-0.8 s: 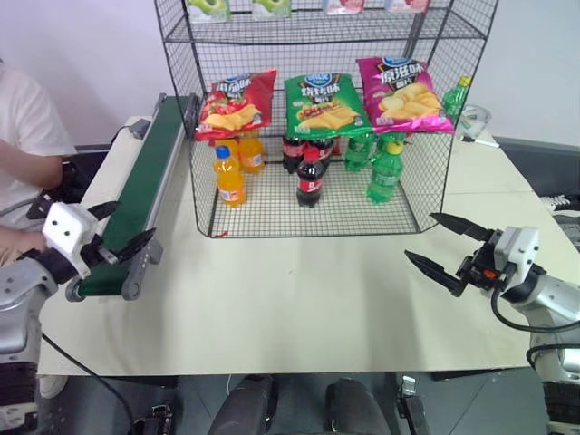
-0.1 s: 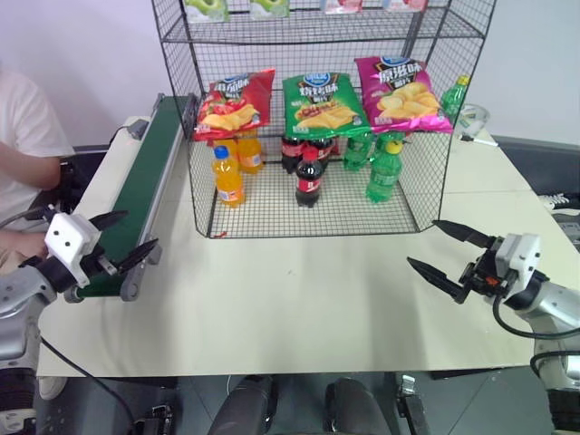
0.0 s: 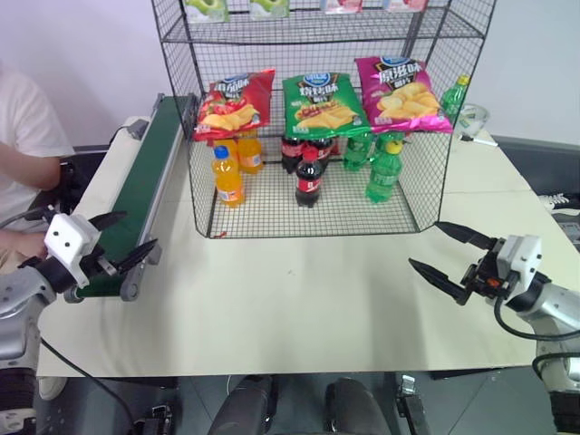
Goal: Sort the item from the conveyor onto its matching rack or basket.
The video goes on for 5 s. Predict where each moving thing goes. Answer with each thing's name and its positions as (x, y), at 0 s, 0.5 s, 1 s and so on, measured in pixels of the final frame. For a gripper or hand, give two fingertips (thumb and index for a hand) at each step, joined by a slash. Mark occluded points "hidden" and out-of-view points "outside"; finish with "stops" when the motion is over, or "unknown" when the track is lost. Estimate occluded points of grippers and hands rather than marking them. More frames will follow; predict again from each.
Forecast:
red chip bag: (236, 105) (236, 105) (236, 105) (149, 78) (140, 72) (146, 92) (150, 116) (153, 140) (138, 170) (126, 201) (113, 233)
left gripper: (127, 213)/(158, 239) (134, 211)/(163, 238) (136, 214)/(165, 241) (140, 221)/(169, 248) (141, 229)/(170, 256) (125, 237)/(154, 266) (104, 246)/(134, 277) (82, 255)/(114, 287) (76, 268)/(105, 296) (76, 273)/(103, 298) (79, 277)/(102, 300)
right gripper: (434, 223)/(409, 258) (438, 224)/(412, 261) (436, 217)/(409, 254) (430, 215)/(405, 253) (421, 215)/(398, 253) (404, 225)/(387, 265) (385, 237)/(374, 281) (365, 249)/(361, 296) (357, 246)/(352, 292) (355, 244)/(349, 290) (354, 243)/(347, 287)
hand on the right: (47, 237)/(54, 247) (14, 141)/(11, 132) (171, 128)/(183, 125) (102, 90)/(109, 78) (114, 69)/(121, 75) (103, 115)/(109, 124) (76, 176)/(82, 182) (49, 237)/(54, 240) (45, 237)/(50, 240) stops

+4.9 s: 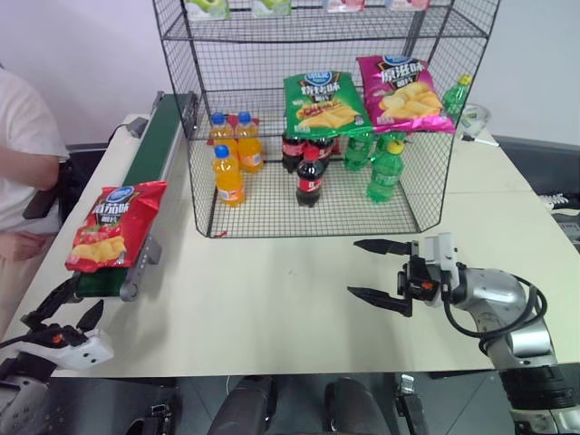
red chip bag: (115, 227) (103, 261) (101, 274) (137, 235) (180, 167) (210, 110) (224, 101) (229, 100) (231, 101) (236, 103) (236, 103)
left gripper: (78, 276)/(102, 301) (85, 279)/(99, 296) (94, 280)/(100, 291) (128, 234)/(132, 247) (172, 163)/(176, 178) (206, 106)/(211, 121) (223, 94)/(229, 108) (223, 92)/(230, 106) (220, 80)/(241, 107) (209, 95)/(244, 126) (191, 132)/(230, 155)
right gripper: (353, 243)/(347, 287) (354, 242)/(348, 286) (356, 241)/(349, 284) (384, 208)/(362, 246) (401, 182)/(367, 215) (396, 176)/(358, 206) (382, 172)/(344, 202) (380, 173)/(343, 204) (380, 174)/(343, 204) (380, 176)/(343, 207) (380, 177)/(344, 210)
hand on the right: (42, 236)/(46, 240) (43, 235)/(48, 239) (44, 234)/(49, 238) (46, 234)/(51, 238) (45, 235)/(52, 239) (44, 237)/(51, 240) (47, 230)/(53, 234) (91, 166)/(94, 172) (121, 133)/(126, 140) stops

